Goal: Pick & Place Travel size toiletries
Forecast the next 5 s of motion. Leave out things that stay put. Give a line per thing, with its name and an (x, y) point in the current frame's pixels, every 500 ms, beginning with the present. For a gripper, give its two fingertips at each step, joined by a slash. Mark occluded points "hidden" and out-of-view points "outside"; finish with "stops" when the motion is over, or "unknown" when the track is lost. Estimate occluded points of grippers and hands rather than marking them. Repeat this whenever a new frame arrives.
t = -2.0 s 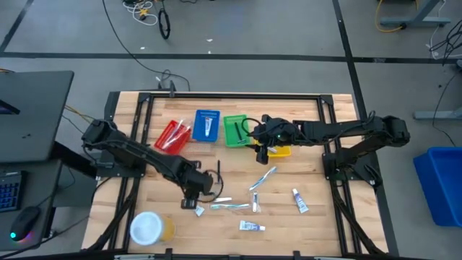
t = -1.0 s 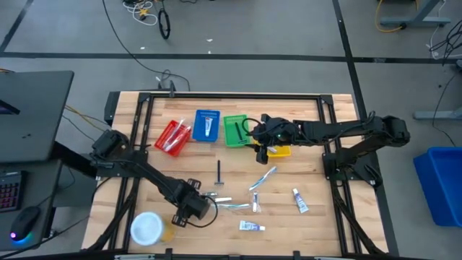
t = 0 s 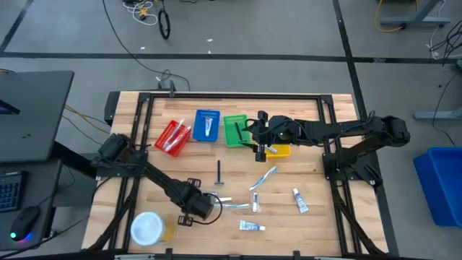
robot's left gripper: (193, 204)/(192, 207) (197, 175)/(197, 178) (203, 130)/(205, 133) (206, 123)/(208, 125) (205, 125)/(207, 126) (205, 124)/(207, 127) (204, 123)/(209, 128) (212, 145)/(217, 149) (217, 166)/(223, 169) (216, 169)/(221, 172) (215, 169)/(216, 169)
robot's right gripper: (241, 143)/(242, 130) (242, 143)/(242, 131) (241, 143)/(243, 131) (242, 144)/(243, 132) (243, 144)/(244, 133) (245, 146)/(247, 135) (251, 148)/(254, 140) stops

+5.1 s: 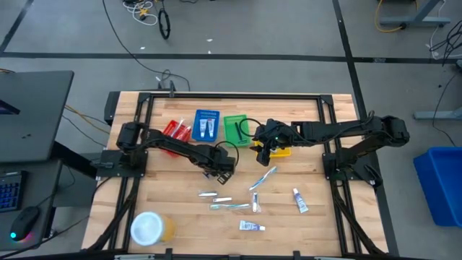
robot's left gripper: (214, 167)/(216, 168) (228, 138)/(230, 139) (232, 123)/(233, 123) (237, 128)/(239, 128) (236, 130)/(239, 131) (236, 126)/(240, 128) (217, 124)/(219, 127) (214, 133)/(215, 135) (214, 136)/(215, 138) stops
robot's right gripper: (251, 148)/(254, 140) (257, 150)/(259, 143) (261, 152)/(263, 145) (260, 152)/(262, 145) (260, 153)/(262, 147) (260, 153)/(261, 146) (257, 156)/(258, 150) (253, 172)/(251, 164) (258, 204)/(250, 194) (258, 208)/(250, 201) (256, 202)/(249, 195)

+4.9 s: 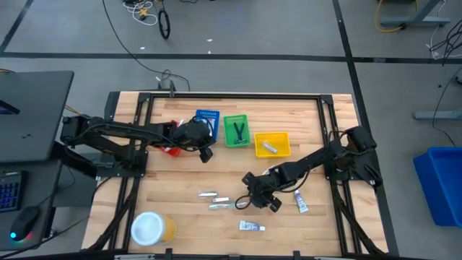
wrapped nail clipper: hidden (252, 195) (253, 186) (253, 173) (256, 159) (270, 144) hidden hidden (274, 143) (274, 143) hidden
wrapped blue toothbrush: (262, 177) hidden hidden hidden (261, 176) (261, 176) (261, 176) (261, 176) (261, 176) (259, 178) (249, 161)
robot's right gripper: (255, 202)/(249, 196) (258, 198)/(251, 191) (260, 198)/(255, 194) (256, 196)/(254, 194) (257, 156)/(257, 152) (268, 141)/(269, 138) (270, 147)/(271, 141) (256, 161)/(255, 151) (258, 183)/(255, 175) (255, 181)/(254, 178) (247, 165)/(247, 163)

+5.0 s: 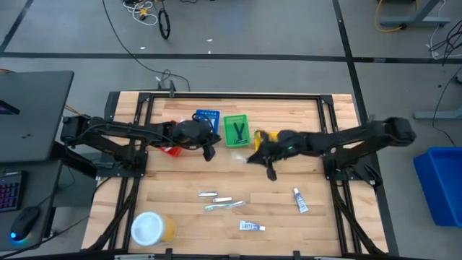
wrapped blue toothbrush: (248, 160) (250, 139) (249, 136) (244, 137) (243, 138) (240, 137) (236, 137) (233, 137) hidden (178, 139) (178, 139)
robot's left gripper: (220, 137)/(221, 139) (229, 139)/(229, 142) (238, 138)/(238, 146) (243, 135)/(243, 144) (243, 135)/(243, 143) (244, 136)/(244, 143) (243, 137)/(243, 139) (231, 134)/(232, 135) (189, 125)/(190, 126) (171, 132)/(172, 133) (170, 135)/(173, 137)
robot's right gripper: (247, 162)/(247, 161) (251, 136)/(251, 135) (248, 133)/(248, 132) (240, 137)/(240, 136) (241, 136)/(241, 134) (236, 135)/(237, 134) (236, 134)/(236, 133) (240, 134)/(241, 128) (244, 137)/(245, 131) stops

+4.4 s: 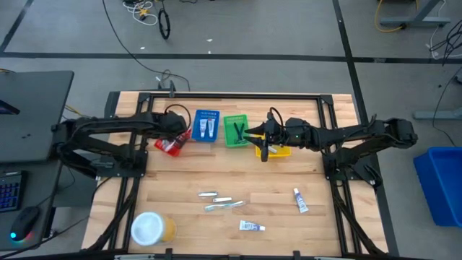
robot's left gripper: (172, 131)/(173, 132) (171, 136)/(173, 138) (175, 130)/(178, 133) (206, 135)/(207, 137) (216, 158)/(216, 162) (221, 164)/(221, 172) (222, 161)/(222, 167) (229, 150)/(230, 157) (229, 145)/(230, 152) stops
robot's right gripper: (244, 137)/(245, 131) (244, 137)/(245, 131) (244, 137)/(245, 131) (244, 137)/(245, 131) (244, 140)/(245, 134) (248, 161)/(248, 150) (260, 189)/(258, 179) (294, 188)/(299, 181) (298, 196)/(305, 191) (295, 193)/(302, 188) (291, 197)/(296, 193)

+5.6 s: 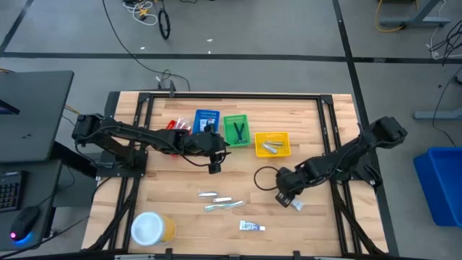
small toothpaste tube: (292, 201) hidden (252, 129) (249, 129) (247, 130) (244, 131) (243, 131) (223, 122) (214, 123) (211, 126) hidden
robot's left gripper: (230, 145)/(231, 152) (231, 144)/(233, 151) (238, 136)/(241, 142) (245, 133)/(248, 138) (245, 131)/(247, 136) (245, 132)/(247, 134) (245, 133)/(246, 134) (227, 127)/(228, 128) (204, 126)/(205, 126) (205, 129)/(207, 130) (215, 127)/(217, 130)
robot's right gripper: (285, 197)/(288, 194) (257, 152)/(260, 149) (249, 125)/(253, 124) (247, 126)/(250, 124) (245, 125)/(247, 123) (244, 126)/(247, 123) (244, 128)/(248, 123) (245, 129)/(252, 120) (247, 139)/(252, 131) (246, 149)/(250, 140) (246, 168)/(248, 159)

